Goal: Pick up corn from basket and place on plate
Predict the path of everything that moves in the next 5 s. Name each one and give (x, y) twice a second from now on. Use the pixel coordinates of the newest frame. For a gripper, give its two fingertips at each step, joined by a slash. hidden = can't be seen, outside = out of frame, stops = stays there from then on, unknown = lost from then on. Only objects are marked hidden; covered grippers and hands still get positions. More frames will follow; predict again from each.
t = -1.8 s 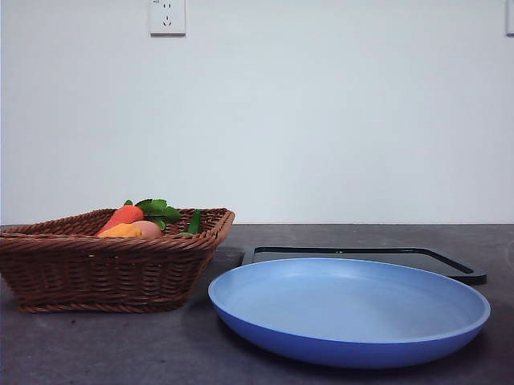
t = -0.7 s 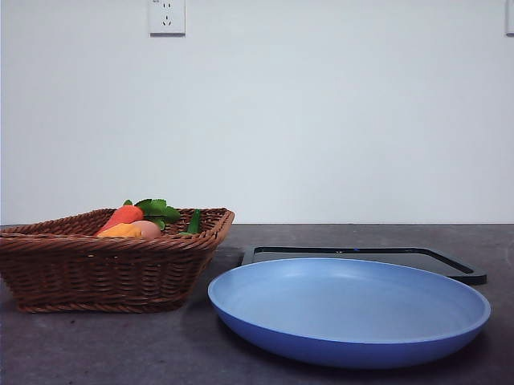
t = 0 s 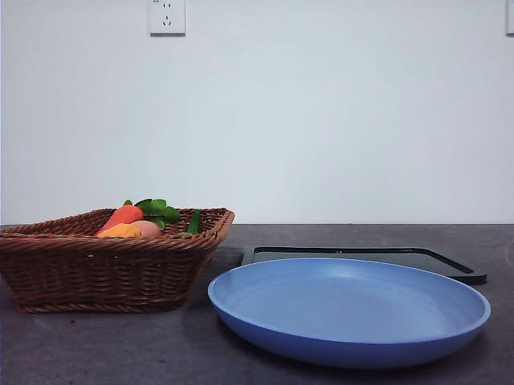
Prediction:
blue plate: (349, 312) (349, 312) (349, 312) (349, 312) (349, 312) (375, 280) (395, 94) (403, 15) (404, 22) (351, 113) (298, 126)
orange-yellow corn cob: (117, 242) (117, 242) (117, 242) (117, 242) (117, 242) (117, 242) (117, 242) (117, 242) (115, 188) (146, 9) (222, 91)
left gripper: outside outside outside outside outside outside (69, 186)/(145, 176) (75, 233)/(145, 228) (84, 196)/(140, 200) (130, 29)/(173, 3) (193, 107)/(252, 94)
right gripper: outside outside outside (429, 233)/(476, 255) (436, 303)/(457, 310) (458, 239)/(467, 242) outside outside outside (430, 97)/(439, 100) (383, 112)/(390, 115)

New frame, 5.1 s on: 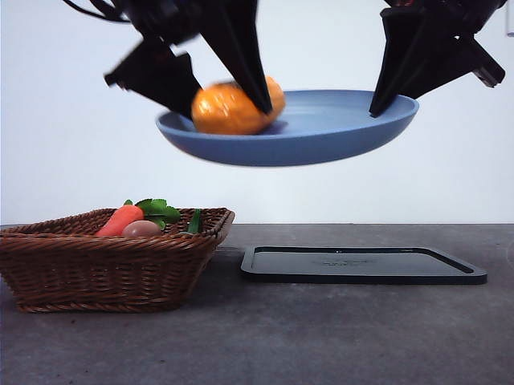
blue plate: (288, 128) (299, 144) (295, 143) (307, 170) (335, 198) (350, 236) (350, 249) stops
orange-yellow corn cob: (238, 107) (253, 135) (251, 131) (271, 156) (306, 187) (322, 228) (323, 239) stops
left gripper: (206, 124)/(268, 112) (228, 163)/(295, 135) (218, 152)/(291, 122) (167, 56)/(228, 58) outside outside outside outside outside outside outside
right gripper: (373, 115)/(380, 119) (380, 120)/(386, 124) (379, 127)/(385, 130) (385, 160)/(391, 163) (404, 193)/(409, 196) (413, 235)/(418, 238) (408, 243)/(431, 254) (448, 72)/(478, 88) outside outside outside

